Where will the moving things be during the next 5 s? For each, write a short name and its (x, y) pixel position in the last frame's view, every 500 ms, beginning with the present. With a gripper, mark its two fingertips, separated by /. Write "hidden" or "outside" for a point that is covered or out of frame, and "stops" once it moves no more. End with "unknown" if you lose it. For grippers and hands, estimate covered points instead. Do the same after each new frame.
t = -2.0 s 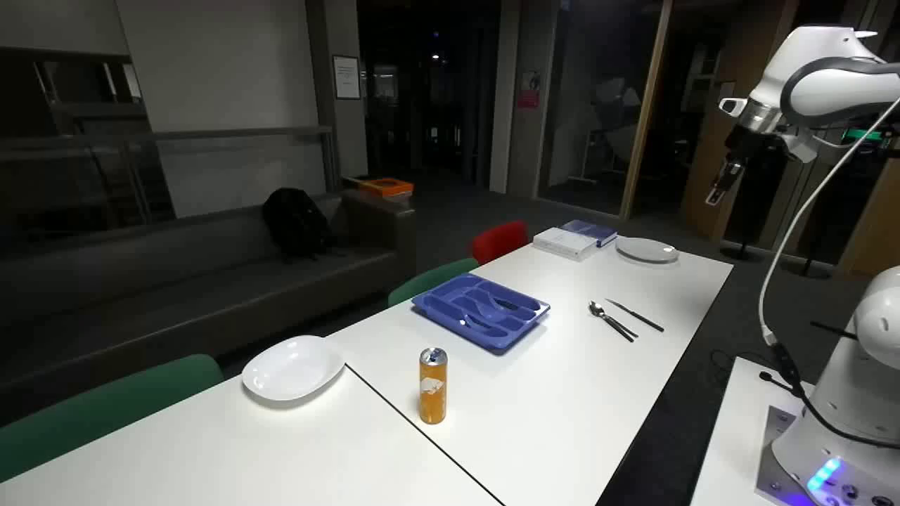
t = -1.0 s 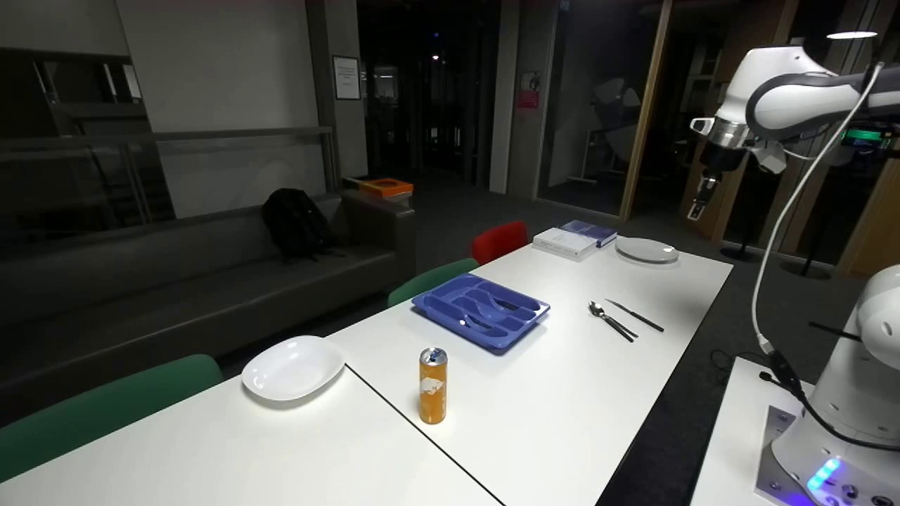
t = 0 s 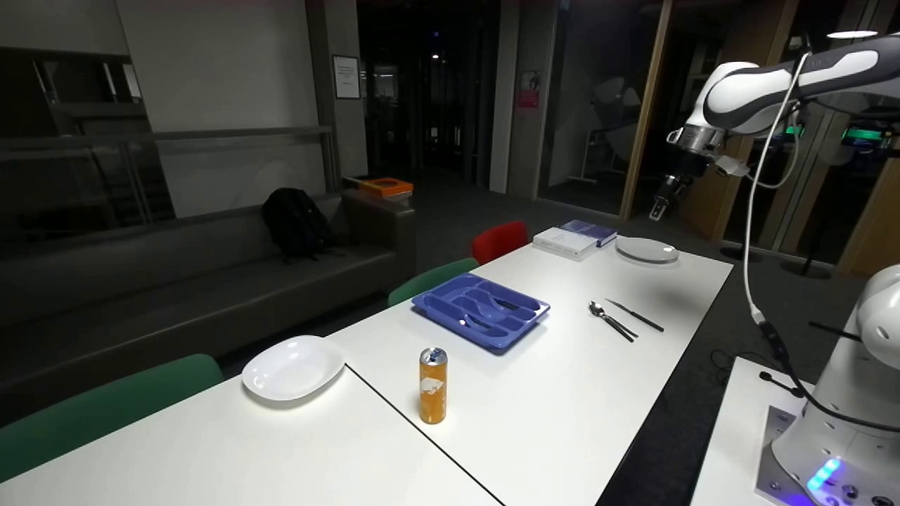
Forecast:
gripper: (667, 218)/(655, 220) (637, 247)/(619, 243) (634, 275)/(613, 274) (631, 276)/(610, 275) (626, 291)/(604, 292) (624, 304)/(601, 305) (625, 308)/(601, 309) (625, 315)/(601, 315) (625, 321)/(601, 322) stops

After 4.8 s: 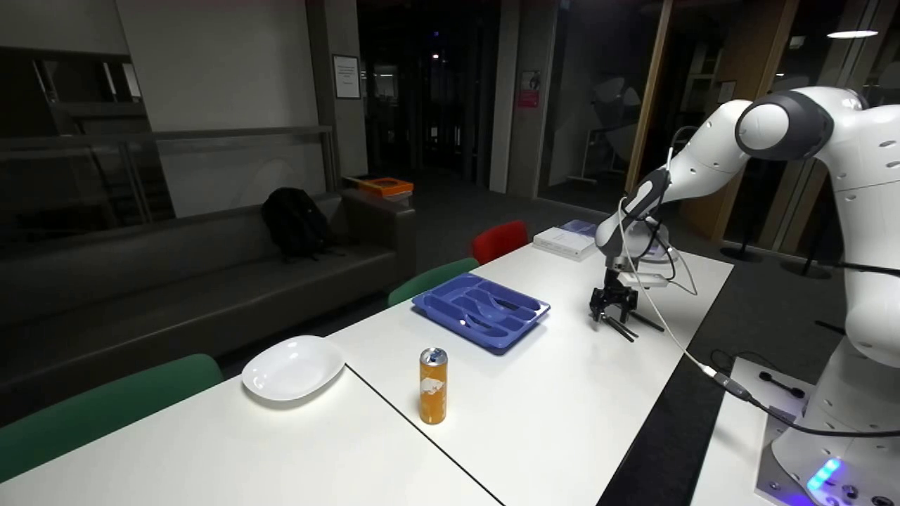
metal spoon: (610, 323) (610, 323) (610, 323) (610, 323) (610, 323) (608, 323) (605, 323) (599, 321) (595, 319) stops
gripper: (623, 322)/(598, 323) (623, 324)/(599, 325) (623, 326)/(600, 327) (622, 325)/(599, 328) (619, 327)/(596, 330) (617, 327)/(595, 331) (612, 328)/(591, 333) (604, 323)/(580, 323) (598, 323)/(573, 315) (598, 325)/(572, 314) (594, 328)/(577, 320)

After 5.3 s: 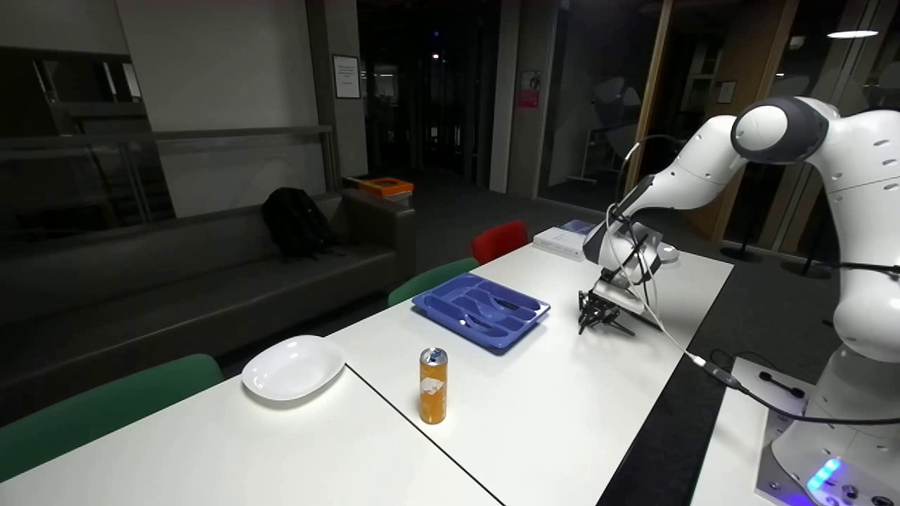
metal spoon: (589, 318) (588, 318) (587, 313) (607, 320) (631, 330) (638, 329) (624, 318) (618, 314) (615, 315) (601, 315) (570, 309)
gripper: (588, 327)/(581, 324) (587, 326)/(582, 324) (588, 318)/(584, 316) (601, 317)/(596, 316) (649, 350)/(644, 350) (651, 331)/(646, 333) (638, 318)/(634, 321) (631, 320)/(627, 323) (632, 320)/(628, 323) (617, 321)/(613, 325) (581, 316)/(579, 320)

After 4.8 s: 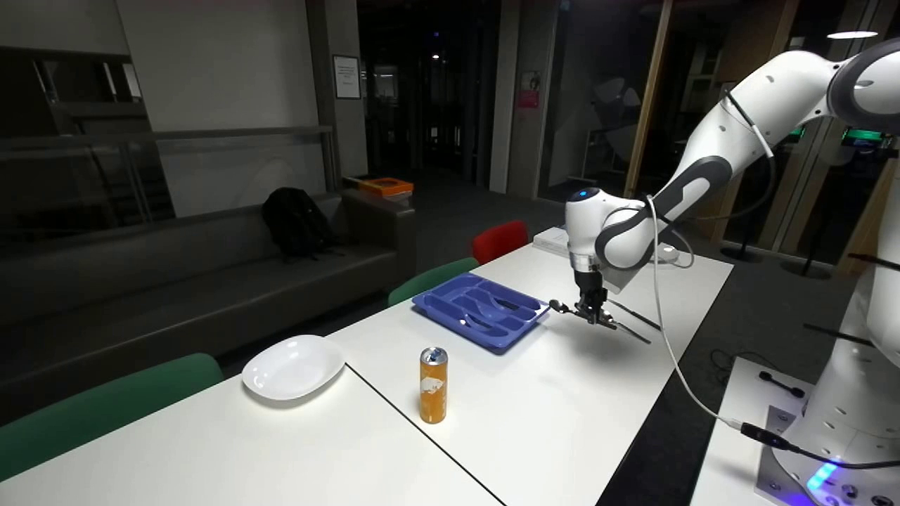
metal spoon: (581, 313) (553, 303) (525, 294) (516, 293) (516, 287) (516, 285) (515, 281) (512, 288) (511, 290) (507, 293) (504, 296)
gripper: (596, 319)/(593, 323) (564, 307)/(561, 311) (536, 297)/(533, 300) (526, 295)/(523, 298) (530, 288)/(528, 292) (527, 287)/(525, 290) (527, 284)/(525, 286) (525, 291)/(522, 293) (525, 292)/(522, 294) (518, 294)/(515, 296) (513, 298)/(510, 300)

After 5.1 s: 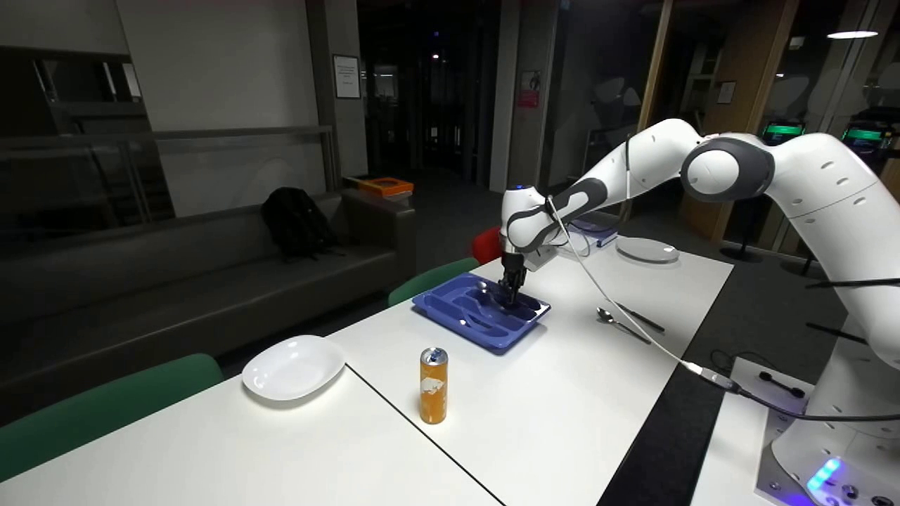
gripper: (513, 300)/(510, 302) (513, 306)/(510, 309) (511, 310)/(508, 312) (514, 304)/(504, 314) (509, 287)/(493, 300) (521, 271)/(500, 280) (558, 279)/(536, 284) (592, 291)/(569, 296) (615, 293)/(592, 301) (613, 296)/(591, 306) (609, 302)/(588, 315)

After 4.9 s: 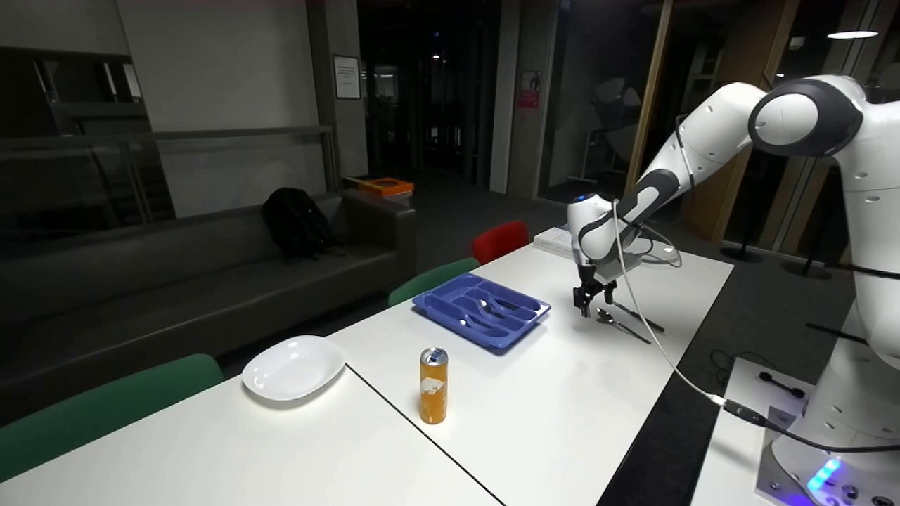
gripper: (608, 304)/(587, 317) (615, 292)/(594, 301) (627, 293)/(607, 301) (622, 302)/(602, 307) (622, 311)/(602, 317) (627, 314)/(606, 321) (633, 317)/(612, 324) (634, 319)/(613, 326) stops

